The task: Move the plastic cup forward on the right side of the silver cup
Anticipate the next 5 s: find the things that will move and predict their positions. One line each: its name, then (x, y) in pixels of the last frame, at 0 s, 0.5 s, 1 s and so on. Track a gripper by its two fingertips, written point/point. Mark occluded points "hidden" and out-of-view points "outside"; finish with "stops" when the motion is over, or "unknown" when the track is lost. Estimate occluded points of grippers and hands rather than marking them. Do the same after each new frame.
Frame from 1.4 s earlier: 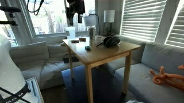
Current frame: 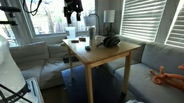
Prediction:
translucent plastic cup: (70, 33) (70, 33) (70, 33) (70, 33) (70, 33) (70, 33) (71, 33) (71, 32) (71, 26) (74, 22) (78, 20)
gripper: (79, 21)/(71, 24) (72, 17)/(64, 20) (69, 21)/(62, 22) (69, 22)/(62, 23) (67, 24)/(59, 24) (66, 27)/(61, 28) (67, 28)/(64, 29) (66, 28)/(66, 28) (65, 22)/(65, 22) (70, 14)/(69, 14) (72, 14)/(71, 14)

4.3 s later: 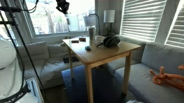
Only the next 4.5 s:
translucent plastic cup: (73, 23) (76, 21) (85, 22) (93, 27) (94, 33) (96, 34) (96, 34) stops
gripper: (67, 16)/(67, 16) (71, 13)/(70, 14) (81, 14)/(80, 14) (89, 22)/(88, 22) (89, 28)/(89, 28) (91, 28)/(90, 28) (93, 25)/(90, 27) (82, 16)/(74, 18) (71, 9)/(62, 10) (70, 9)/(62, 10)

